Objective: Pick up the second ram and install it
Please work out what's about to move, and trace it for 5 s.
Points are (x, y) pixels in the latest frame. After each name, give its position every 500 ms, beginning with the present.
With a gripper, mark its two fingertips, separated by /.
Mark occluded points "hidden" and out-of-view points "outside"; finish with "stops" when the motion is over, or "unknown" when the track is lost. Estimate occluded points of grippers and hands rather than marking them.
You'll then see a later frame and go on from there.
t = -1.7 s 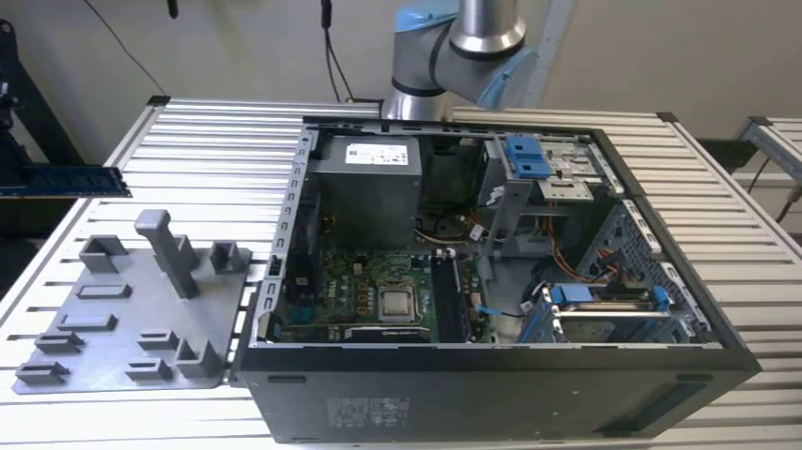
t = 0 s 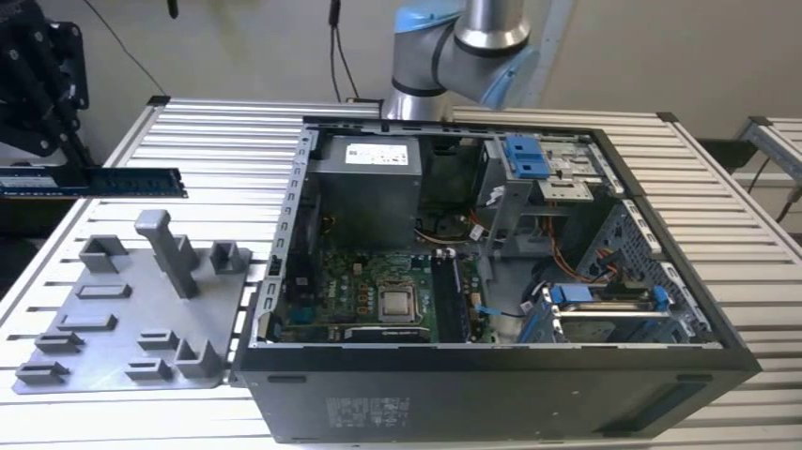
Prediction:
RAM stick: (88, 183) (102, 183) (116, 183) (130, 183) (142, 183) (157, 183) (170, 183) (183, 183) (196, 183) (208, 183) (221, 183)
gripper: (75, 186)/(73, 189) (92, 185)/(90, 189) (107, 185)/(105, 189) (123, 185)/(121, 188) (137, 185)/(135, 188) (150, 185)/(149, 188) (163, 185)/(161, 188) (176, 184)/(175, 188) (190, 184)/(189, 188) (204, 184)/(203, 188) (217, 184)/(216, 187)

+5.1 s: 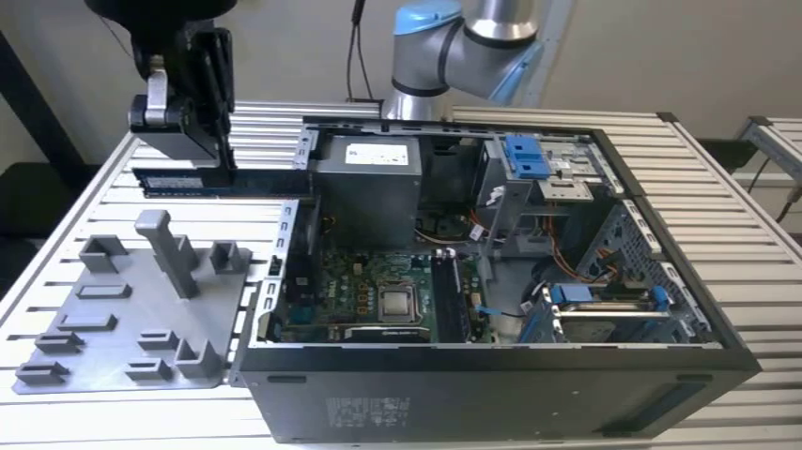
RAM stick: (223, 183) (236, 183) (247, 183) (259, 183) (271, 184) (283, 184) (295, 184) (307, 184) (319, 184) (331, 184) (342, 184)
gripper: (219, 184)/(218, 187) (231, 184)/(230, 187) (242, 184)/(242, 187) (254, 184)/(253, 187) (265, 184)/(264, 187) (277, 183)/(277, 187) (289, 183)/(289, 187) (301, 183)/(301, 186) (313, 183)/(313, 186) (325, 183)/(325, 186) (336, 183)/(337, 186)

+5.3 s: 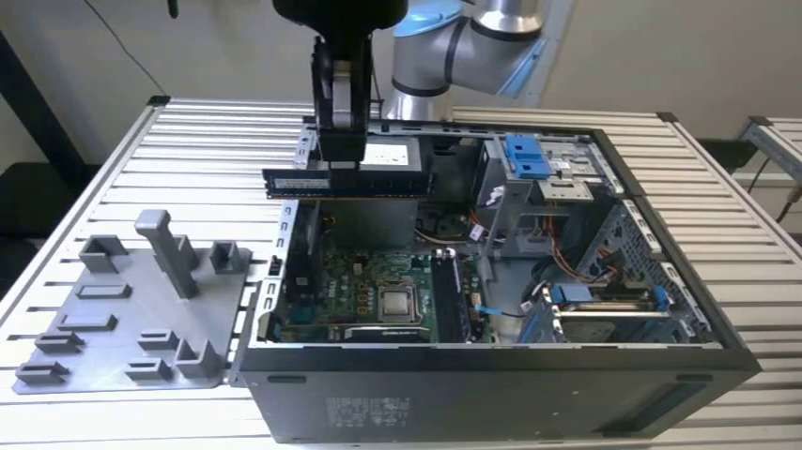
RAM stick: (348, 184) (360, 184) (372, 184) (383, 184) (395, 184) (406, 184) (419, 184) (432, 184) (445, 185) (459, 185) (472, 185)
gripper: (343, 183)/(343, 186) (355, 183)/(355, 186) (366, 182)/(366, 186) (378, 182)/(378, 186) (389, 182)/(390, 186) (401, 182)/(402, 185) (415, 182)/(415, 185) (428, 182)/(428, 185) (440, 182)/(441, 185) (453, 182)/(454, 185) (466, 182)/(467, 185)

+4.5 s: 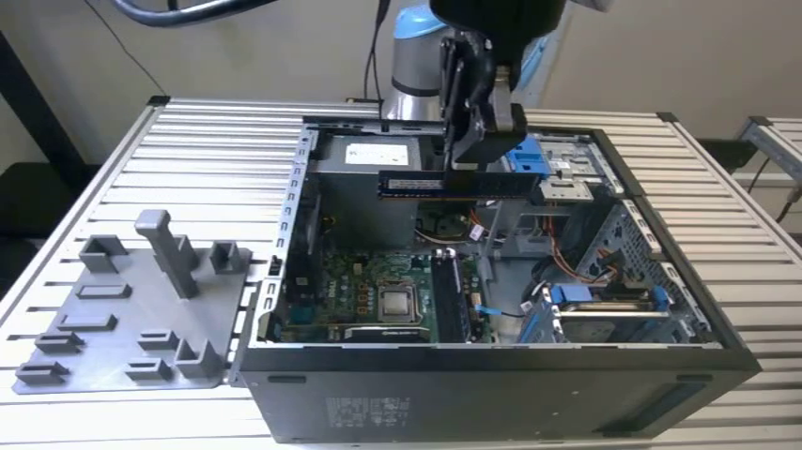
RAM stick: (459, 185) (472, 185) (485, 185) (494, 185) (501, 185) (508, 185) (515, 185) (512, 177) (509, 170) (507, 162) (504, 155)
gripper: (453, 182)/(454, 185) (466, 182)/(467, 185) (479, 181)/(480, 184) (492, 181)/(493, 184) (505, 181)/(507, 184) (510, 181)/(512, 184) (510, 181)/(512, 184) (509, 178)/(511, 181) (505, 169)/(507, 171) (502, 159)/(503, 162) (498, 151)/(499, 153)

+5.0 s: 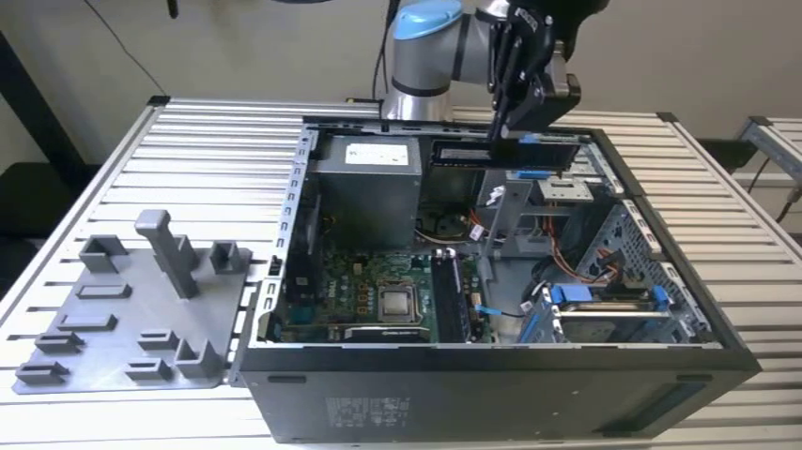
RAM stick: (504, 155) (501, 149) (499, 142) stops
gripper: (498, 151)/(499, 153) (494, 142)/(495, 144) (490, 133)/(491, 136) stops

